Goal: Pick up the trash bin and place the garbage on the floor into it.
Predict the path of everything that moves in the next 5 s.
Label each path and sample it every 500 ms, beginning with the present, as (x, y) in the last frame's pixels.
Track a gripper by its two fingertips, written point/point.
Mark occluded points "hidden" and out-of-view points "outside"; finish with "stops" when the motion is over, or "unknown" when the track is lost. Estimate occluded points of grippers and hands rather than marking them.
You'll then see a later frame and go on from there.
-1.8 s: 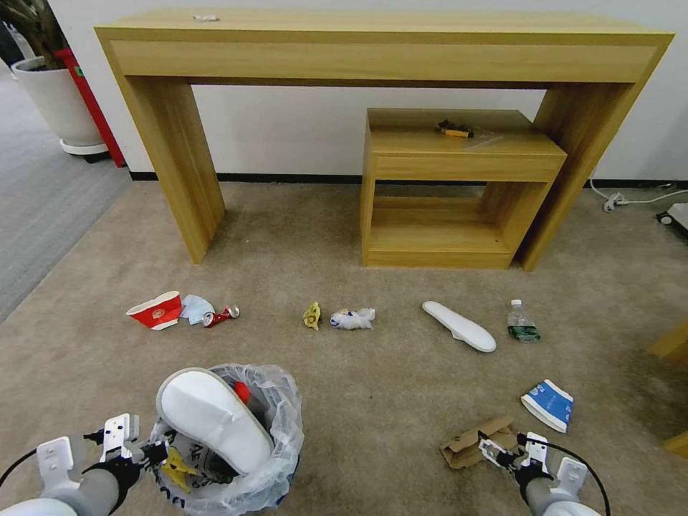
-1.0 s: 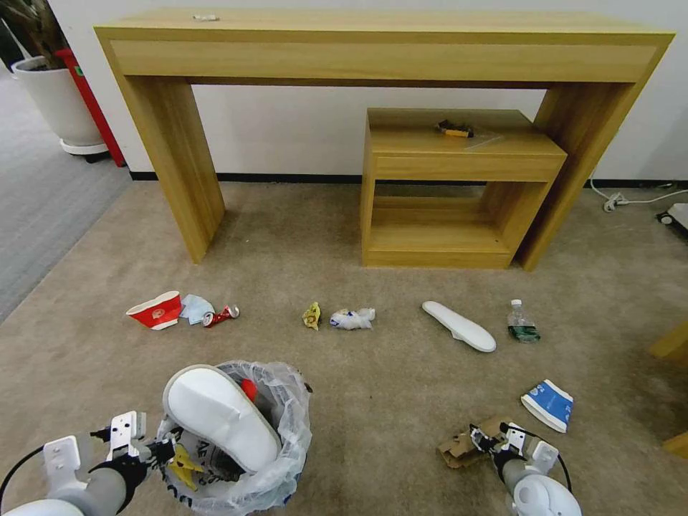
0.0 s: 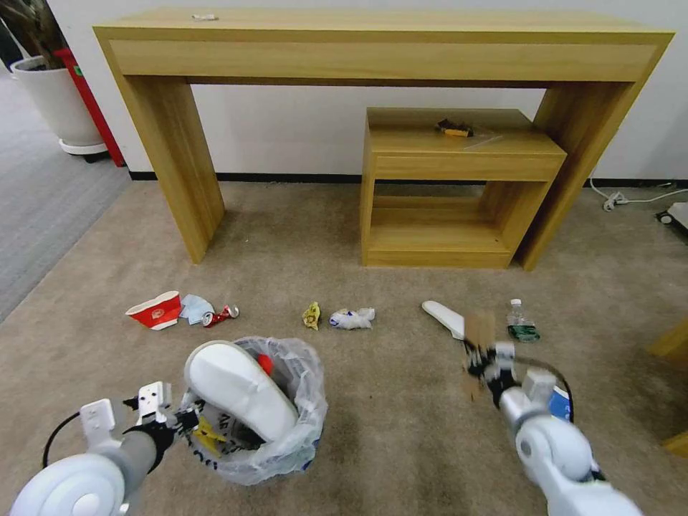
trash bin with plastic liner: (253, 410) (282, 410) (321, 395) (318, 389) (301, 384) (279, 390) (260, 395) (247, 412) (247, 423) (254, 427) (259, 435)
brown cardboard piece: (478, 353) (391, 276) (299, 306) (305, 343) (305, 353) (282, 362) (261, 367) (249, 386) (249, 396) (255, 399) (260, 407)
blue paper cup: (548, 405) hidden (548, 405) (548, 405) (548, 405) (548, 405) hidden (542, 405) (510, 405) (474, 405) (464, 404)
red paper cup: (156, 311) (156, 311) (156, 311) (156, 311) (156, 311) (156, 311) (156, 311) (153, 311) (123, 311) (91, 312) (83, 312)
crushed red can: (220, 316) (220, 316) (220, 316) (220, 316) (220, 316) (220, 316) (220, 316) (218, 316) (189, 317) (159, 317) (152, 317)
light blue face mask: (197, 310) (197, 310) (197, 310) (197, 310) (197, 310) (197, 310) (197, 310) (193, 310) (165, 310) (135, 311) (127, 311)
robot's left gripper: (207, 404)/(207, 403) (237, 400)/(237, 400) (273, 377)/(274, 377) (271, 370)/(271, 370) (256, 363)/(257, 363) (237, 371)/(237, 371) (206, 380)/(206, 380) (200, 394)/(200, 394) (194, 408)/(195, 408) (204, 416)/(204, 416) (207, 422)/(207, 422)
robot's right gripper: (461, 329)/(461, 329) (374, 257)/(374, 258) (286, 303)/(286, 303) (294, 340)/(294, 340) (295, 351)/(293, 353) (300, 339)/(278, 360) (397, 276)/(360, 294) (473, 312)/(434, 324) (504, 321)/(464, 330) (514, 379)/(475, 383) (499, 412)/(464, 420)

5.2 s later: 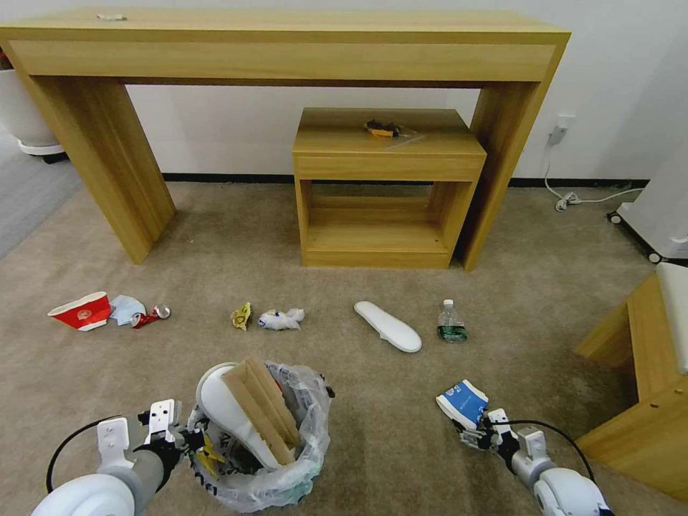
trash bin with plastic liner: (259, 436) (260, 435) (262, 434) (265, 432) (271, 416) (276, 414) (281, 416) (284, 415) (281, 413) (271, 417) (258, 422)
brown cardboard piece: (261, 409) (262, 407) (264, 406) (267, 404) (273, 388) (277, 388) (282, 392) (285, 395) (280, 406) (270, 413) (257, 419)
blue paper cup: (462, 404) (465, 401) (468, 399) (467, 385) (456, 328) (394, 338) (319, 366) (281, 388) (291, 413) (283, 422) (270, 428)
robot's left gripper: (208, 421)/(209, 421) (209, 420)/(210, 420) (211, 419)/(211, 419) (213, 417)/(213, 417) (221, 399)/(222, 399) (225, 396)/(226, 396) (236, 401)/(237, 401) (238, 399)/(238, 399) (232, 396)/(232, 396) (225, 396)/(226, 395) (208, 406)/(208, 406)
robot's right gripper: (487, 411)/(456, 421) (474, 410)/(451, 419) (468, 410)/(463, 412) (468, 394)/(468, 394) (469, 343)/(469, 343) (375, 288)/(375, 288) (289, 365)/(289, 365) (293, 399)/(293, 399) (301, 380)/(292, 398) (334, 327)/(307, 366) (431, 299)/(391, 318)

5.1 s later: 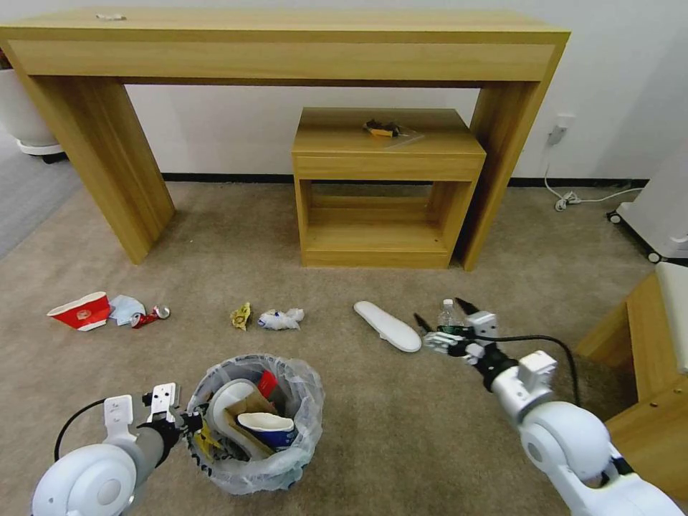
trash bin with plastic liner: (256, 424) (246, 425) (245, 427) (246, 426) (247, 424) (247, 422) (244, 420) (232, 411) (208, 393) stops
brown cardboard piece: (255, 420) (246, 422) (244, 423) (243, 423) (242, 423) (241, 422) (237, 420) (225, 411) (199, 396) stops
blue paper cup: (268, 429) (261, 431) (260, 433) (262, 432) (264, 431) (265, 430) (262, 427) (250, 417) (226, 400) stops
red paper cup: (82, 312) (89, 312) (132, 312) (197, 312) (266, 312) (335, 312) (330, 339) (327, 362) stops
crushed red can: (151, 317) (157, 317) (197, 317) (259, 317) (325, 317) (390, 317) (389, 344) (389, 368) (389, 372) hidden (389, 372)
light blue face mask: (126, 311) (133, 311) (172, 311) (234, 310) (298, 310) (363, 310) (361, 336) (360, 359) stops
robot's left gripper: (206, 407)/(207, 407) (205, 412)/(206, 412) (194, 414)/(195, 414) (197, 413)/(197, 413) (199, 412)/(199, 412) (200, 409)/(200, 409) (198, 406)/(198, 406) (185, 403)/(185, 403) (158, 383)/(158, 383) stops
robot's right gripper: (455, 300)/(413, 316) (461, 303)/(416, 315) (451, 303)/(406, 315) (448, 305)/(404, 318) (448, 306)/(404, 318) (451, 309)/(407, 318) (449, 312)/(406, 320) (442, 321)/(403, 323) (402, 346)/(369, 335) (361, 358)/(332, 338) (341, 357)/(316, 332)

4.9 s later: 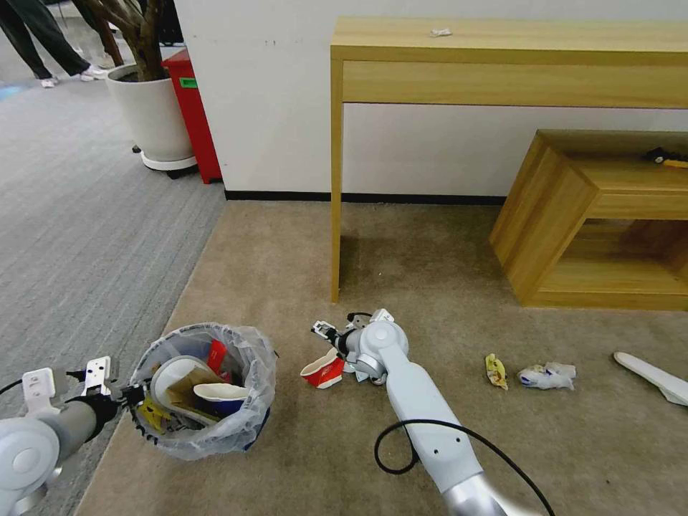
trash bin with plastic liner: (203, 391) (206, 395) (213, 395) (214, 397) (222, 396) (236, 393) (262, 392) (267, 399) stops
brown cardboard piece: (195, 393) (198, 397) (204, 398) (206, 399) (214, 399) (229, 396) (254, 397) (259, 406) (254, 406) stops
blue paper cup: (221, 399) (225, 402) (230, 403) (232, 405) (240, 404) (254, 401) (277, 402) (281, 412) stops
red paper cup: (326, 367) (326, 367) (326, 367) (324, 364) (340, 350) (344, 288) (273, 278) (274, 364) (279, 392) (285, 399) (288, 395)
robot's left gripper: (154, 382)/(154, 382) (159, 386)/(159, 386) (164, 385)/(165, 385) (166, 386)/(166, 386) (173, 385)/(173, 385) (190, 378)/(191, 378) (211, 375)/(211, 375) (218, 379)/(219, 379) stops
robot's right gripper: (339, 354)/(314, 330) (345, 367)/(321, 341) (345, 365)/(327, 345) (339, 360)/(334, 354) (352, 345)/(352, 345) (365, 271)/(365, 271) (298, 250)/(298, 250) (284, 345)/(283, 345) (293, 379)/(293, 379) (280, 376)/(271, 378) (294, 354)/(261, 360)

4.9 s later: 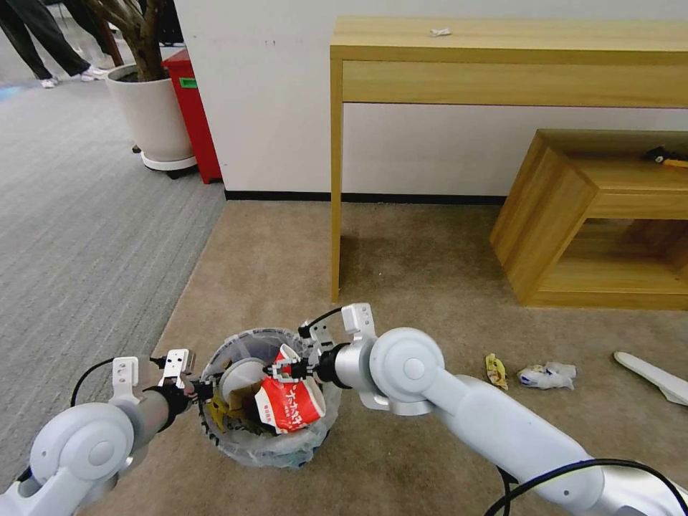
red paper cup: (290, 395) (277, 396) (275, 394) (276, 396) (278, 397) stops
robot's right gripper: (294, 362)/(265, 367) (312, 319)/(270, 325) (397, 323)/(362, 332) (422, 370)/(388, 377) (408, 371)/(376, 378) (394, 369)/(366, 375) (393, 367)/(366, 371) (385, 371)/(366, 374) (384, 376)/(368, 378) (376, 382)/(373, 383) (379, 378)/(378, 378)

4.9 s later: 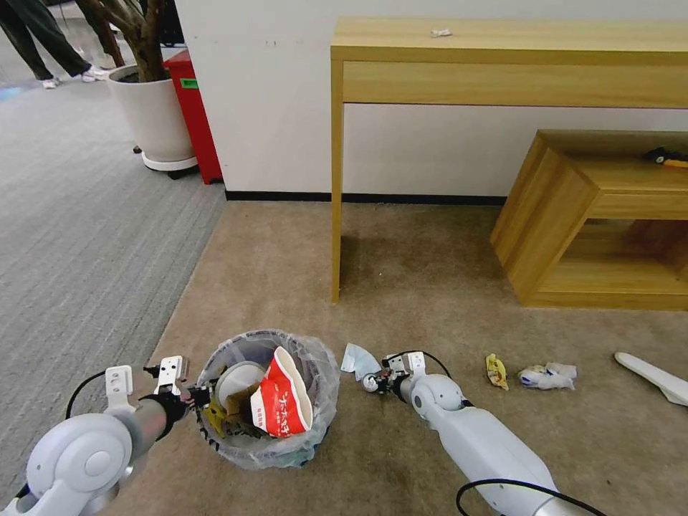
trash bin with plastic liner: (268, 399) (270, 399) (271, 402) (278, 404) (279, 405) (277, 406) (276, 406) (277, 405) (277, 404) (260, 395) (240, 386)
brown cardboard piece: (251, 410) (253, 410) (254, 413) (260, 414) (259, 415) (256, 417) (254, 419) (254, 419) (254, 418) (239, 410) (219, 401)
blue paper cup: hidden hidden hidden hidden hidden hidden (279, 422) (279, 422) (279, 421) (262, 413) (244, 404)
red paper cup: (282, 396) (284, 396) (284, 400) (294, 403) (297, 404) (298, 403) (300, 403) (299, 402) (299, 401) (282, 391) (262, 381)
crushed red can: (382, 378) (388, 349) (354, 266) (275, 335) (266, 358) (276, 368) (285, 378) (286, 376) (287, 374) (270, 367) (251, 358)
robot's left gripper: (219, 383)/(219, 383) (220, 382)/(221, 382) (222, 382)/(223, 382) (231, 381)/(231, 381) (231, 378)/(231, 378) (233, 379)/(233, 379) (228, 384)/(228, 384) (224, 385)/(224, 385) (228, 382)/(228, 382) (212, 377)/(212, 377) (191, 373)/(192, 373)
robot's right gripper: (379, 381)/(377, 381) (386, 354)/(386, 354) (347, 264)/(346, 264) (270, 329)/(270, 329) (271, 390)/(271, 390) (284, 379)/(279, 383) (306, 341)/(279, 363) (383, 313)/(346, 326) (394, 355)/(362, 360) (382, 350)/(351, 354) (376, 359)/(346, 364)

